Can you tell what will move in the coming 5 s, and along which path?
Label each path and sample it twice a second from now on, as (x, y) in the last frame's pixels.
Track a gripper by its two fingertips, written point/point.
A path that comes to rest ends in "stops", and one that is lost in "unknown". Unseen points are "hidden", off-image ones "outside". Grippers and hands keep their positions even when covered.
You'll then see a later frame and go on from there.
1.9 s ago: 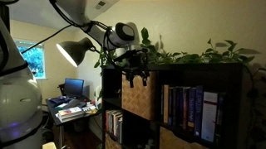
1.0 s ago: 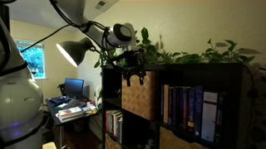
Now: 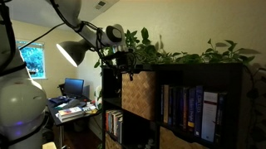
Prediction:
gripper: (132, 81)/(121, 82) (134, 77)/(123, 79) (134, 72)/(123, 75) (134, 73)/(123, 76) (132, 74)/(122, 78) (131, 74)/(120, 77) (127, 75)/(116, 77) (125, 75)/(113, 76) (132, 70)/(121, 72) (139, 67)/(128, 70) (144, 66)/(134, 69)

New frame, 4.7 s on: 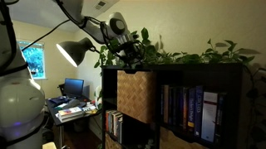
gripper: (142, 65)/(132, 68) (145, 69)/(135, 71) (148, 73)/(138, 75) (150, 78)/(140, 80) (149, 81)/(142, 82) (147, 81)/(145, 81) (145, 75)/(144, 75) (142, 70)/(141, 70) (143, 70)/(139, 71) (145, 74)/(137, 75) (147, 76)/(137, 77)

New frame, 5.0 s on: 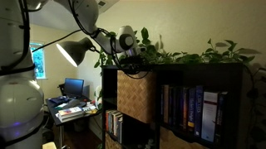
white rolled socks: hidden hidden hidden hidden (139, 69) (143, 61) (150, 57) (155, 57) (160, 58) (164, 59) (166, 59)
gripper: (147, 76)/(137, 77) (146, 80)/(139, 80) (143, 78)/(140, 78) (140, 74)/(138, 74) (140, 66)/(138, 66) (144, 58)/(142, 58) (151, 52)/(149, 53) (157, 54)/(155, 55) (161, 56)/(157, 57) (164, 51)/(155, 55) (158, 50)/(148, 54)

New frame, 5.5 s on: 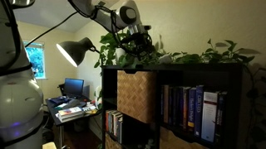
gripper: (151, 59)/(141, 61) (149, 68)/(140, 68) (150, 73)/(140, 73) (151, 75)/(141, 75) (153, 76)/(143, 77) (154, 77)/(144, 78) (154, 76)/(148, 77) (150, 75)/(150, 75) (141, 76)/(141, 76) (141, 74)/(136, 74) (140, 73)/(129, 73)

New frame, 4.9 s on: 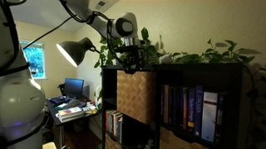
gripper: (141, 73)/(131, 73) (139, 73)/(127, 73) (146, 69)/(135, 71) (149, 70)/(138, 73) (153, 73)/(141, 77) (155, 75)/(143, 80) (154, 78)/(144, 82) (151, 80)/(147, 81) (145, 78)/(143, 79) (141, 72)/(139, 72) (142, 65)/(140, 65)

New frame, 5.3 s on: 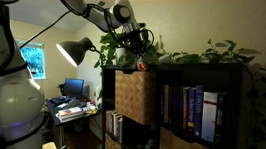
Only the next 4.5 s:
orange and grey rolled socks: (142, 65) (149, 58) (154, 59) (155, 60) (153, 60) stops
gripper: (144, 59)/(142, 59) (150, 52)/(148, 52) (155, 54)/(153, 55) (159, 52)/(152, 55) (160, 49)/(149, 54) (153, 49)/(141, 54) (143, 54)/(132, 56) (133, 61)/(124, 62) (124, 70)/(120, 69) (121, 78)/(121, 78)

